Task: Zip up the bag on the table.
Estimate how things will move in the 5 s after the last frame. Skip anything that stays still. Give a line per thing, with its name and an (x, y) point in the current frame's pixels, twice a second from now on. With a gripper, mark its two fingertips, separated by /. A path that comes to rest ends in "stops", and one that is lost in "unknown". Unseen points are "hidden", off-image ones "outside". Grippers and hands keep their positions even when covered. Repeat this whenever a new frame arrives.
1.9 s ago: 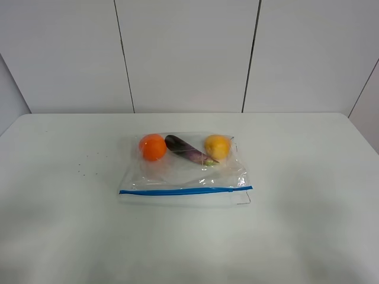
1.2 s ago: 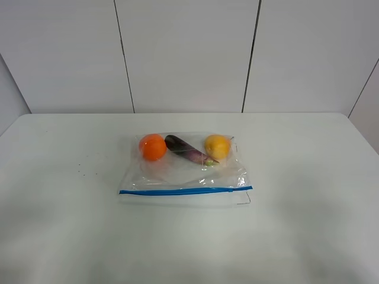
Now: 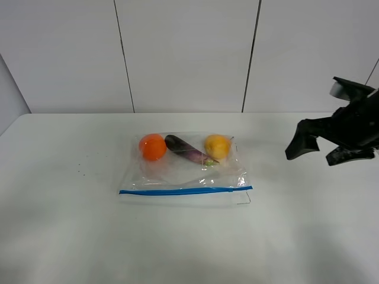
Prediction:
clear zip bag with blue zipper containing produce: (185, 165) (185, 165) (185, 165) (185, 165) (185, 165) (183, 163) (181, 156) (179, 144) (178, 140) stops
right gripper: (288, 159)/(329, 164) (248, 172)/(277, 182) (227, 169)/(248, 182) (227, 173)/(239, 183) (230, 177)/(235, 183) (231, 178)/(233, 181) (226, 168)/(228, 173) (221, 151)/(222, 156) (219, 145)/(220, 150) stops

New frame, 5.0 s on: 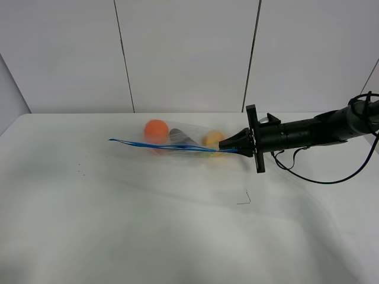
left gripper: outside outside (57, 60)/(44, 84) (132, 92)/(122, 120) (207, 125)/(201, 155) (219, 137)/(216, 159) (220, 146)/(219, 158) (202, 146)/(202, 152) (172, 139)/(172, 143) (142, 132)/(142, 135) (133, 134)/(133, 136)

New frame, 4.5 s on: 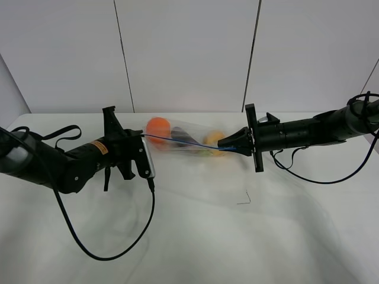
left gripper: (143, 132)/(143, 135) (133, 134)/(133, 136) (124, 135)/(124, 137) (114, 139)/(115, 142) (106, 149)/(109, 158) (99, 151)/(107, 160) (98, 151)/(99, 160) (97, 153)/(75, 157) (69, 159)/(32, 161) (20, 201)/(5, 202) outside

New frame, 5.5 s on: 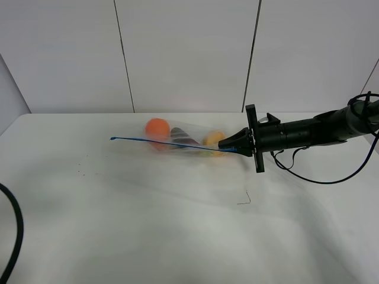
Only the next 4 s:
clear zip bag with blue zipper containing produce: (179, 138) (179, 139) (179, 147) (179, 155) (179, 160) stops
right gripper: (219, 145)/(220, 150) (219, 145)/(221, 150) (241, 142)/(253, 148) (262, 139)/(286, 146) (289, 147)/(319, 153) (326, 185)/(349, 192) (363, 224)/(378, 231) outside outside

